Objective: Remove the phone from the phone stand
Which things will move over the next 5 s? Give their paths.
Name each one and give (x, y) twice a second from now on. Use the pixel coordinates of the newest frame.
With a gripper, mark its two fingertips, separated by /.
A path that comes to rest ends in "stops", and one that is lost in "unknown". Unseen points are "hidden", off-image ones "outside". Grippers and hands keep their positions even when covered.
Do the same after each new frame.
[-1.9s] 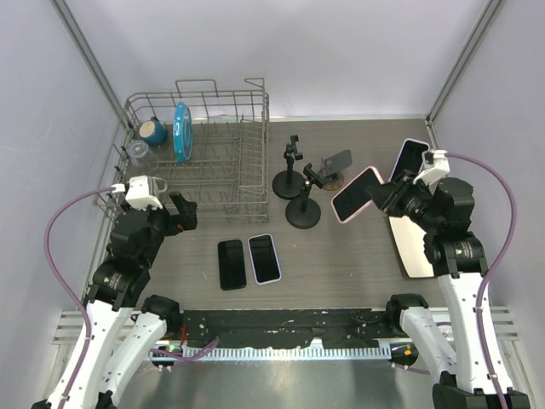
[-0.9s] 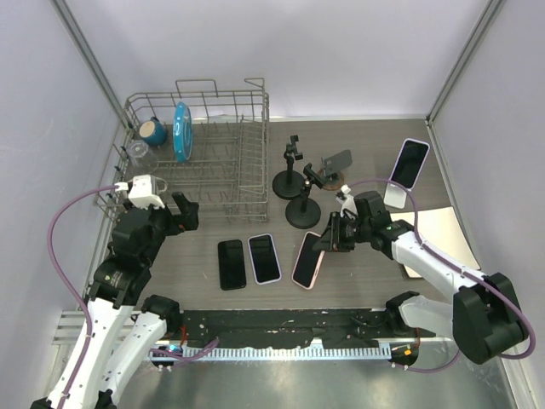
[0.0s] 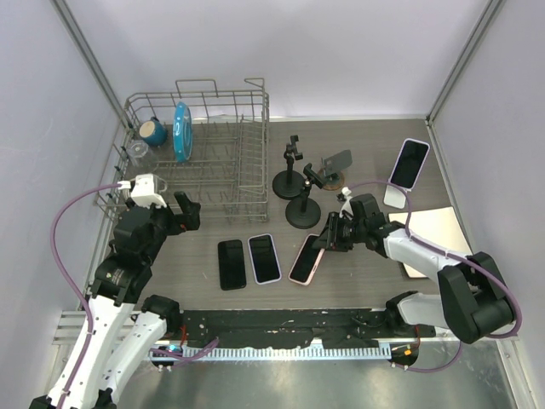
phone in pink case: (307, 260) (310, 262) (311, 262) (289, 260) (274, 260) stops
black phone: (232, 264) (232, 264) (232, 264) (229, 264) (221, 265) stops
phone in lavender case: (264, 258) (264, 258) (264, 258) (258, 260) (247, 261) stops
robot's right gripper: (314, 246)/(320, 248) (318, 251)/(333, 253) (318, 260)/(334, 263) (291, 263)/(303, 265) (274, 262)/(286, 262) (295, 234)/(316, 233) (362, 172)/(392, 180) (399, 149)/(426, 163) (398, 148)/(425, 161) (400, 154)/(421, 163) (403, 156)/(410, 159)

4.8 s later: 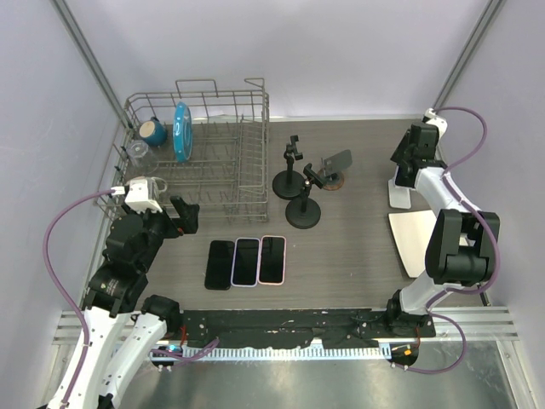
phone in lavender case: (410, 164) (409, 164) (409, 164) (409, 164) (409, 163) (408, 161) (402, 161) (371, 185) (335, 237) (319, 266) (314, 264)
robot's right gripper: (401, 155)/(412, 160) (401, 150)/(419, 160) (400, 154)/(427, 166) (395, 157)/(422, 166) (396, 160)/(420, 167) (396, 161)/(420, 169) (401, 148)/(425, 158) (362, 177)/(388, 184) (316, 244)/(341, 243) (304, 266)/(328, 265) (303, 265)/(327, 263)

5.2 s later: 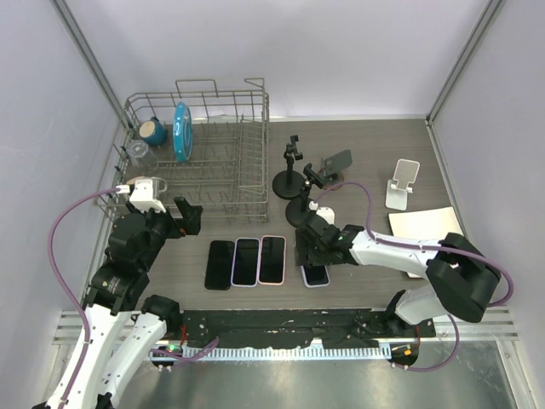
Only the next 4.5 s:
phone in lavender case: (312, 262) (305, 257) (303, 257) (301, 257) stops
robot's left gripper: (169, 207)/(200, 206) (169, 207)/(200, 206) (169, 207)/(200, 206) (169, 207)/(200, 206) (169, 207)/(200, 206) (169, 207)/(200, 206) (159, 208)/(191, 206) (123, 219)/(155, 211) (119, 223)/(150, 212) (117, 224)/(149, 213)
robot's right gripper: (300, 260)/(324, 260) (292, 254)/(316, 254) (295, 254)/(320, 255) (300, 253)/(321, 254) (299, 258)/(314, 259) (296, 261)/(311, 262) (328, 214)/(358, 217) (426, 200)/(457, 215) (435, 209)/(465, 226) (436, 209)/(466, 226)

